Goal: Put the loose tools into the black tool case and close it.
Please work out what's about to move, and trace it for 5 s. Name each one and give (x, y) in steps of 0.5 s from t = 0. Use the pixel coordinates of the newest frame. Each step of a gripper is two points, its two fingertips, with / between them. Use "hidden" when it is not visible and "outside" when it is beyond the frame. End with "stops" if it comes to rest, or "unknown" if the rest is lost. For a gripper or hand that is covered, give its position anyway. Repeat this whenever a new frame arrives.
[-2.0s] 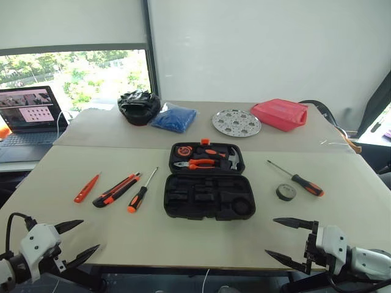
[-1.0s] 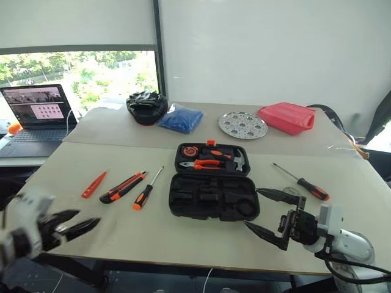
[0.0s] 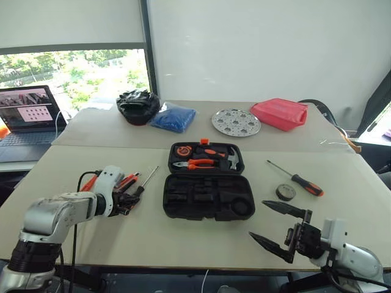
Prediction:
black and orange screwdriver: (140, 193) (181, 182) (200, 177) (201, 180) (201, 179) (201, 176) (200, 176) (200, 177) (200, 177) (200, 177) (196, 177)
black and orange screwdriver: (302, 183) (306, 183) (308, 184) (309, 185) (310, 185) (312, 186) (310, 186) (312, 186) (311, 186) (310, 186) (303, 182)
orange voltage tester pen: (86, 189) (89, 187) (91, 186) (92, 186) (94, 185) (96, 184) (95, 184) (96, 184) (96, 184) (96, 184) hidden
orange and black utility knife: (115, 190) (118, 189) hidden hidden hidden hidden hidden (124, 187) (124, 187) (124, 187) (118, 190)
black tape roll: (285, 192) (288, 194) (290, 194) (292, 195) (293, 195) (294, 195) (293, 195) (294, 195) (293, 195) (292, 195) (287, 192)
left gripper: (137, 181)/(141, 198) (175, 177)/(175, 187) (193, 174)/(191, 182) (194, 177)/(192, 184) (196, 176)/(194, 184) (198, 175)/(195, 182) (201, 172)/(198, 178) (202, 174)/(199, 179) (175, 180)/(175, 194) (148, 187)/(150, 209) (149, 182)/(154, 207)
right gripper: (261, 201)/(249, 232) (286, 200)/(267, 228) (295, 198)/(272, 224) (292, 201)/(269, 227) (289, 202)/(266, 228) (285, 204)/(263, 230) (284, 205)/(261, 230) (284, 203)/(261, 228) (321, 219)/(295, 237) (358, 235)/(329, 247) (358, 187)/(330, 197)

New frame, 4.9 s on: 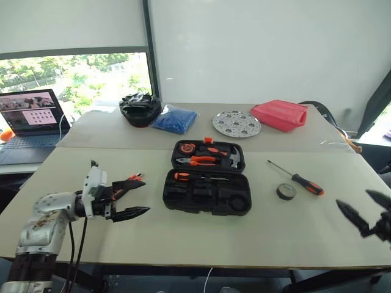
black and orange screwdriver: (302, 182) (307, 183) (303, 182) (285, 158) (232, 181) (221, 182) (222, 181) (222, 184) stops
left gripper: (146, 183)/(150, 208) (162, 178)/(167, 203) (164, 179)/(171, 204) (162, 183)/(168, 207) (157, 187)/(165, 210) (156, 189)/(165, 212) (156, 188)/(165, 212) (155, 188)/(164, 211) (154, 188)/(163, 211) stops
right gripper: (365, 190)/(335, 200) (329, 175)/(309, 186) (311, 181)/(299, 189) (291, 157)/(284, 166) (240, 177)/(238, 188) (230, 177)/(229, 188) (231, 175)/(231, 187) (229, 175)/(232, 190) (224, 178)/(226, 192) (215, 182)/(217, 185) (216, 181)/(217, 184)

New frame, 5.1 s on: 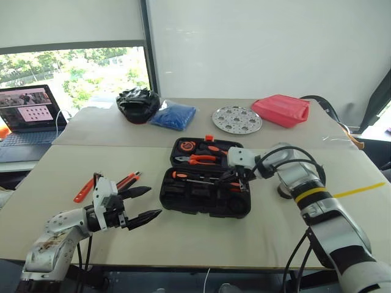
orange voltage tester pen: (86, 189) (86, 189) (85, 190) (88, 188) (90, 186) (88, 186) (87, 183) (116, 156) (193, 178) (192, 185) (193, 186)
orange and black utility knife: (115, 190) (115, 190) (115, 190) (117, 190) (119, 188) (120, 188) (122, 187) (123, 187) (119, 188) stops
left gripper: (152, 188)/(162, 210) (115, 200)/(131, 217) (78, 212)/(99, 225) (40, 225)/(67, 230) (37, 193)/(64, 192) (74, 183)/(86, 186) (90, 183)/(87, 190) (114, 156)/(117, 161) (191, 174)/(188, 182) (185, 180)/(183, 187) (187, 182)/(184, 188)
right gripper: (216, 181)/(218, 184) (232, 184)/(230, 195) (248, 186)/(242, 205) (257, 194)/(249, 223) (249, 186)/(240, 215) (244, 182)/(235, 212) (244, 181)/(235, 211) (255, 187)/(244, 218) (270, 191)/(257, 221) (271, 193)/(255, 222) (269, 188)/(253, 218)

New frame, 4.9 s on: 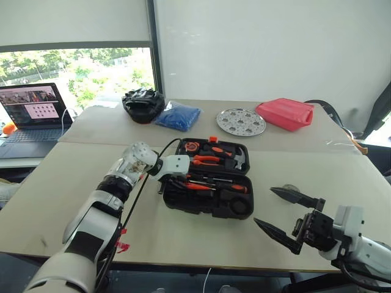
black tool case: (210, 179) (208, 179) (209, 180) (210, 181) (212, 185) (214, 186) (214, 186) (214, 186) (215, 186) (211, 186) (215, 186)
black and orange screwdriver: (198, 177) (195, 177) (197, 178) (198, 179) (199, 184) (200, 185) (200, 186) (200, 186) (201, 186) (197, 185) (201, 184)
orange voltage tester pen: (194, 186) (189, 185) (190, 186) (192, 188) (192, 194) (194, 196) (194, 196) (194, 196) (195, 197) (192, 196) (195, 196)
left gripper: (188, 182)/(185, 189) (183, 181)/(180, 188) (184, 183)/(181, 189) (186, 186)/(182, 192) (187, 192)/(184, 198) (187, 184)/(190, 192) (194, 188)/(192, 192) (195, 193)/(192, 196) (195, 193)/(192, 197) (125, 185)/(141, 204) (73, 200)/(93, 213)
right gripper: (269, 189)/(254, 218) (267, 188)/(251, 217) (265, 188)/(250, 218) (264, 190)/(249, 219) (262, 189)/(248, 218) (260, 190)/(246, 219) (260, 191)/(246, 220) (260, 191)/(246, 220) (261, 192)/(246, 220) (260, 191)/(247, 220) (256, 190)/(243, 219)

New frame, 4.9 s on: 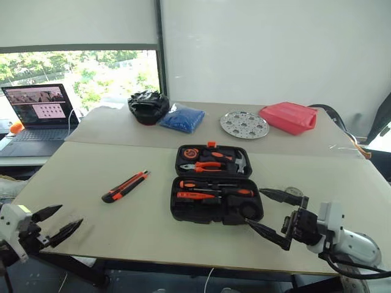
orange and black utility knife: (125, 187) (118, 190) (160, 195) (200, 204) (200, 207) (201, 208) (202, 210) stops
left gripper: (63, 205)/(84, 219) (115, 178)/(129, 192) (155, 186)/(161, 202) (194, 197)/(194, 214) (194, 200)/(193, 215) (197, 202)/(195, 215) (203, 188)/(203, 208) (198, 196)/(198, 204) (199, 204)/(198, 208) (187, 198)/(187, 209) (166, 184)/(167, 206)
right gripper: (258, 190)/(245, 219) (249, 190)/(237, 219) (257, 195)/(245, 225) (265, 201)/(252, 230) (266, 200)/(252, 228) (265, 198)/(250, 226) (263, 197)/(248, 225) (262, 196)/(247, 223) (259, 196)/(244, 224) (282, 205)/(264, 230) (322, 220)/(300, 241)

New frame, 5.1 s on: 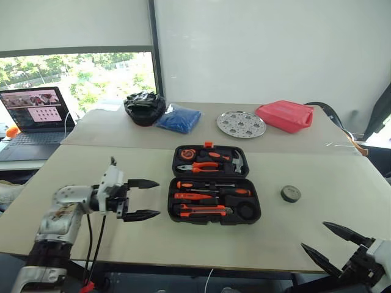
black tool case: (213, 186) (215, 186) (214, 186) (215, 186) (215, 186) (214, 186) (213, 185) (210, 186) (207, 191) (207, 198) (207, 201)
black and orange screwdriver: (199, 185) (200, 185) (200, 185) (200, 184) (201, 184) (200, 184) (198, 184) (196, 185) (194, 189) (193, 195) (193, 198)
black and orange screwdriver: (228, 192) (230, 192) (229, 192) (230, 192) (230, 192) (229, 191) (227, 190) (225, 192) (222, 198) (223, 204) (223, 209)
orange voltage tester pen: (193, 197) (194, 197) (194, 196) (195, 196) (195, 196) (194, 196) (192, 195) (190, 196) (186, 200) (185, 207) (185, 211)
orange and black utility knife: (202, 211) (203, 211) (203, 211) (203, 211) (203, 211) (202, 211) (201, 210) (198, 211) (193, 217) (192, 225) (192, 230)
black tape roll: (291, 194) (293, 195) (293, 194) (259, 197) (247, 203) (248, 208) (247, 209) (244, 212) (240, 219) (241, 227) (242, 232)
left gripper: (160, 184)/(161, 212) (160, 185)/(162, 213) (160, 186)/(162, 213) (161, 188)/(164, 216) (161, 188)/(164, 216) (160, 185)/(164, 212) (148, 181)/(155, 189) (160, 184)/(161, 189) (161, 187)/(161, 191) (156, 189)/(160, 195) (158, 182)/(164, 186)
right gripper: (323, 222)/(301, 243) (303, 200)/(288, 215) (291, 194)/(285, 201) (259, 198)/(254, 206) (247, 200)/(243, 211) (252, 190)/(251, 209) (270, 186)/(266, 193) (255, 185)/(255, 190) (249, 186)/(250, 191) (253, 183)/(249, 190) (251, 179)/(246, 184)

